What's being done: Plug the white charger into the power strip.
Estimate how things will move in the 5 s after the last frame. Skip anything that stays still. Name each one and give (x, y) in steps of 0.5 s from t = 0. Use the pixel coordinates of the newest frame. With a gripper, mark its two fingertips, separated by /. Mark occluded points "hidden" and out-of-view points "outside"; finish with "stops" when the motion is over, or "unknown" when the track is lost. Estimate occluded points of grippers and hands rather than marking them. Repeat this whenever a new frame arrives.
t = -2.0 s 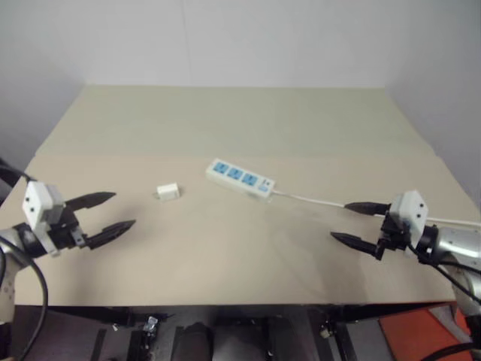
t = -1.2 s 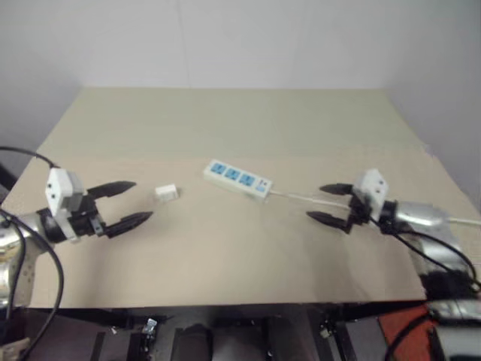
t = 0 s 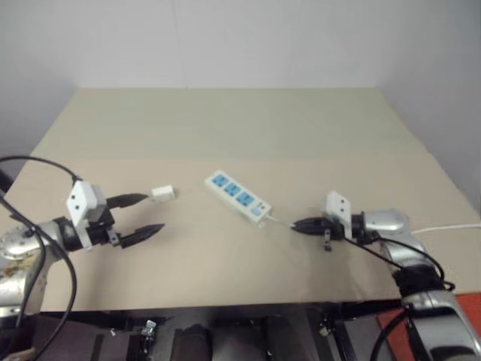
white charger: (163, 194) (163, 194) (163, 194) (163, 194) (163, 194) (163, 194) (156, 196) (156, 196) (156, 196) (166, 187) (192, 164)
white power strip with blue sockets: (238, 197) (239, 201) (239, 201) (238, 199) (237, 199) (236, 199) (229, 198) (231, 197) (231, 197) (230, 199) (227, 204)
left gripper: (149, 196)/(165, 223) (150, 198)/(166, 226) (153, 197)/(169, 225) (153, 200)/(169, 229) (153, 200)/(169, 229) (155, 168)/(171, 199) (147, 174)/(182, 188) (142, 190)/(175, 204) (148, 192)/(175, 203) (168, 181)/(185, 189) (201, 149)/(209, 158)
right gripper: (293, 223)/(290, 228) (296, 196)/(280, 216) (274, 204)/(255, 223) (266, 202)/(247, 219) (265, 202)/(245, 219) (263, 202)/(245, 219) (258, 201)/(240, 218) (259, 200)/(240, 217) (258, 200)/(240, 217) (257, 201)/(240, 219) (256, 205)/(240, 224)

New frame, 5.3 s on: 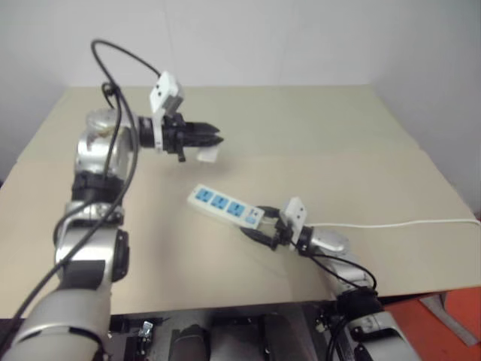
white charger: (208, 150) (222, 188) (235, 209) (238, 211) (234, 213) (237, 214) (238, 214) (238, 214) (238, 214) (232, 219) (226, 226)
white power strip with blue sockets: (225, 208) (221, 218) (220, 222) (220, 223) (220, 223) (222, 223) (223, 223) (223, 223) (223, 223) (219, 227) (215, 232)
left gripper: (220, 130)/(224, 139) (233, 167)/(234, 178) (248, 193)/(247, 203) (250, 196)/(250, 207) (247, 199)/(247, 208) (250, 199)/(249, 209) (252, 200)/(251, 210) (251, 199)/(250, 208) (251, 200)/(250, 209) (245, 205)/(244, 216) (239, 214)/(236, 225)
right gripper: (255, 207)/(240, 228) (252, 212)/(238, 235) (251, 214)/(239, 238) (250, 215)/(238, 240) (250, 215)/(238, 240) (252, 217)/(240, 241) (253, 217)/(240, 241) (252, 217)/(240, 241) (252, 218)/(239, 241) (249, 222)/(236, 245) (246, 225)/(234, 250)

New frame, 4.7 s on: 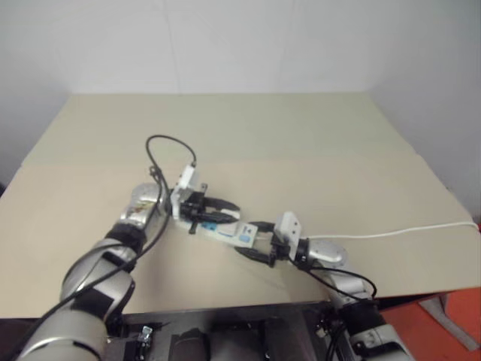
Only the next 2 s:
white charger: (228, 223) (225, 229) (224, 231) (224, 233) (224, 235)
left gripper: (240, 209)/(239, 220) (238, 217)/(234, 229) (234, 218)/(231, 234) (218, 208)/(214, 240) (180, 183)/(183, 212)
right gripper: (247, 223)/(234, 247) (246, 226)/(234, 252) (245, 227)/(233, 253) (244, 228)/(233, 255) (241, 228)/(231, 257)

